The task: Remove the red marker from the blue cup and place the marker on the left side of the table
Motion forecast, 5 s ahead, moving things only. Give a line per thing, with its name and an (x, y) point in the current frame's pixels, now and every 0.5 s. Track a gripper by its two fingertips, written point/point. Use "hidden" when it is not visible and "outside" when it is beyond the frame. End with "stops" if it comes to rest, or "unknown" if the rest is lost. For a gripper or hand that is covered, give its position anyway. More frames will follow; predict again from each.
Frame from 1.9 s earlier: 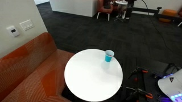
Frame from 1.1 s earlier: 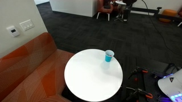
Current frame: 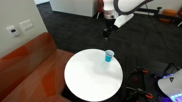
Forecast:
gripper: (114, 35)/(107, 41) (115, 39)/(108, 44) (115, 39)/(108, 44) (116, 41)/(109, 45) (114, 46)/(107, 50) (114, 50)/(107, 53) (115, 51)/(108, 53) (114, 51)/(109, 52) (113, 52)/(108, 53) (112, 52)/(108, 53) (111, 54)/(108, 55)

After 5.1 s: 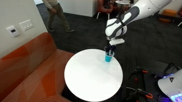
red marker: (109, 57) (109, 57) hidden (110, 55) (111, 52) (112, 48) (111, 45) (102, 49) (97, 57) (94, 65) (92, 69)
gripper: (112, 54)/(108, 55) (112, 55)/(108, 57) (111, 57)/(109, 57) (111, 55)/(110, 55) (113, 51)/(112, 51) (116, 47)/(115, 47) (114, 43)/(113, 44) (104, 47)/(103, 48) (99, 57)/(97, 58) (97, 67)/(96, 68) (94, 71)/(92, 72)

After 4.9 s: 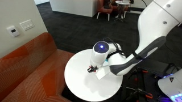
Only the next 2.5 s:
red marker: (92, 69) hidden hidden hidden (90, 75) (90, 75)
gripper: (94, 70)/(93, 71) (92, 73)/(90, 74) (91, 74)/(89, 75) (93, 73)/(87, 76) (94, 69)/(86, 74) (98, 67)/(89, 71)

